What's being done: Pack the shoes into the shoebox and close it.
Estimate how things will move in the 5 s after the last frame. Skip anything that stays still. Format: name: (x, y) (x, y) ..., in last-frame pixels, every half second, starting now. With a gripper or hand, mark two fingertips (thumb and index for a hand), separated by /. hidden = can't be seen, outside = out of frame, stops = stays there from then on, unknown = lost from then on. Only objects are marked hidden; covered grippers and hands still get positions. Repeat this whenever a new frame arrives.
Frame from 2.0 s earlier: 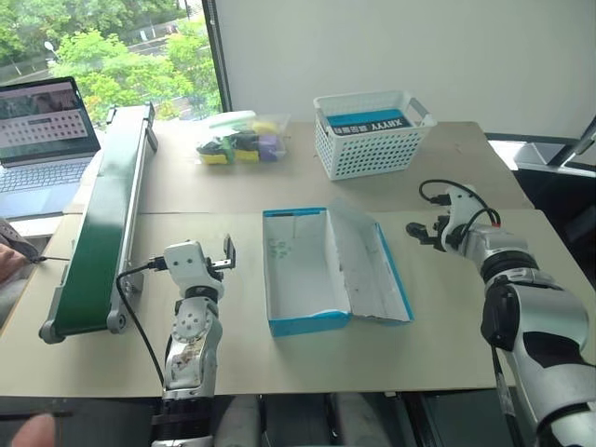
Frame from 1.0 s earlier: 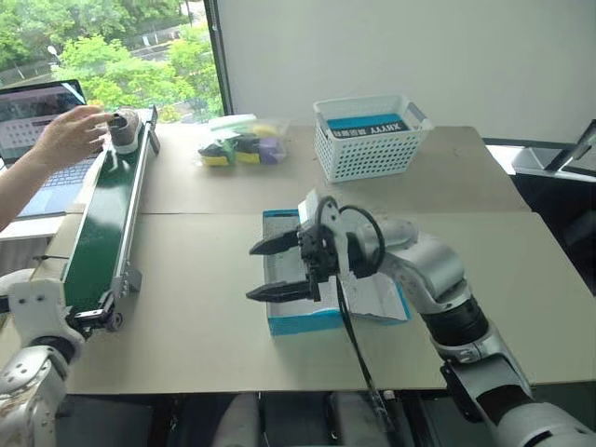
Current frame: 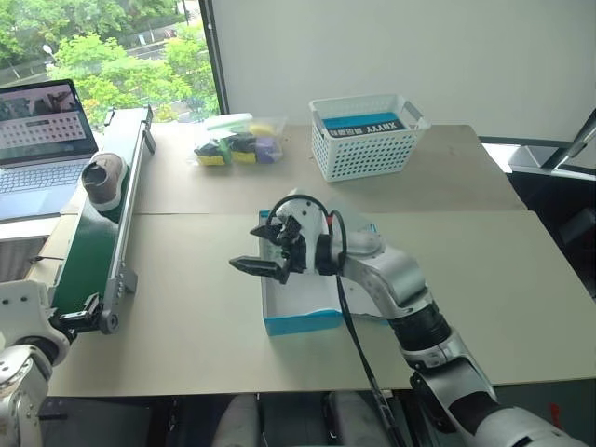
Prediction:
grey sneaker with white sole: (104, 182) (91, 213) (80, 255) (84, 258) (131, 186) (237, 184) (254, 186) (258, 184) (325, 232) (320, 254) (319, 266)
left gripper: (34, 294)/(98, 294) (31, 280)/(92, 279) (45, 277)/(101, 277) (61, 270)/(101, 275) (108, 209)/(149, 210) (213, 204)/(250, 209) (230, 206)/(264, 211) (223, 226)/(265, 246) (239, 245)/(277, 269) (244, 241)/(280, 265) (237, 242)/(274, 264)
right gripper: (229, 262)/(250, 232) (232, 250)/(256, 224) (231, 244)/(256, 219) (233, 233)/(259, 210) (220, 193)/(249, 187) (227, 189)/(241, 193) (250, 177)/(260, 185) (258, 178)/(266, 187) (319, 225)/(326, 233) (314, 243)/(321, 250) (295, 245)/(311, 252)
human hand: outside outside outside (2, 185)/(9, 182) (1, 197)/(6, 195) (2, 205)/(9, 201) (3, 205)/(11, 201) outside outside outside outside

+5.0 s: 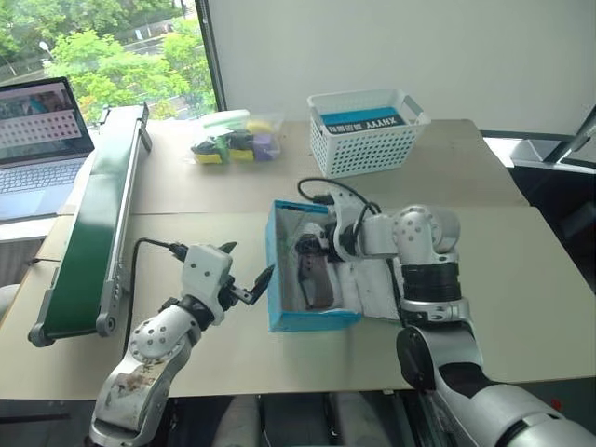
grey sneaker with white sole: hidden (74, 98) (103, 116) (108, 142) (100, 171) (91, 205) (79, 247) (74, 256) (138, 203) (205, 192) (226, 190)
left gripper: (237, 242)/(274, 264) (108, 250)/(161, 252) (55, 274)/(117, 274) (58, 280)/(118, 280) (58, 281)/(117, 282) (56, 283)/(116, 284) (52, 282)/(107, 283) (51, 277)/(95, 283) (117, 235)/(154, 235) (179, 225)/(216, 228) (196, 224)/(238, 231)
right gripper: (295, 245)/(311, 252) (255, 212)/(278, 193) (245, 250)/(266, 220) (241, 261)/(260, 228) (239, 266)/(257, 232) (238, 267)/(257, 233) (240, 267)/(258, 233) (240, 266)/(259, 231) (242, 224)/(258, 219) (251, 202)/(263, 208) (254, 196)/(265, 204)

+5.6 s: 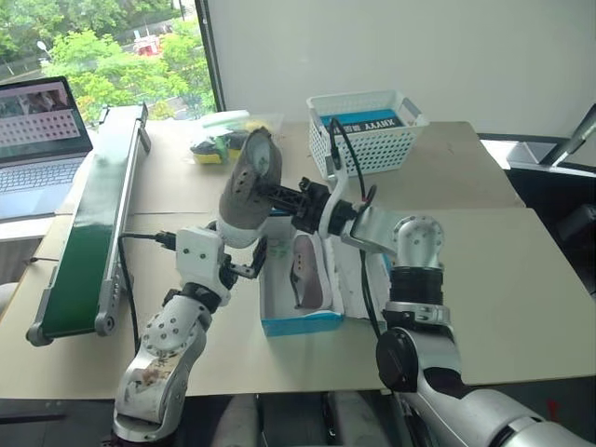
grey sneaker with white sole: (250, 188) (276, 209) (288, 248) (281, 276) (279, 280) (280, 280) (283, 280) (282, 280) hidden hidden hidden
blue shoebox with hinged lid: (328, 270) (328, 270) (327, 271) (325, 272) (325, 272) (328, 269) (334, 265) (337, 257) (322, 263) (308, 269) (302, 271)
left gripper: (216, 222)/(265, 236) (202, 243)/(244, 263) (201, 249)/(242, 269) (203, 249)/(244, 270) (217, 254)/(253, 278) (228, 262)/(259, 290) (231, 267)/(257, 300) (235, 274)/(257, 308) (230, 274)/(255, 306) (225, 274)/(254, 304) (220, 264)/(250, 292)
right gripper: (258, 189)/(266, 198) (280, 206)/(288, 214) (289, 240)/(297, 240) (278, 254)/(288, 250) (325, 310)/(335, 303) (366, 344)/(380, 332) (375, 311)/(401, 301) (382, 281)/(412, 274) (332, 274)/(356, 266) (283, 266)/(300, 258) (262, 264)/(277, 254)

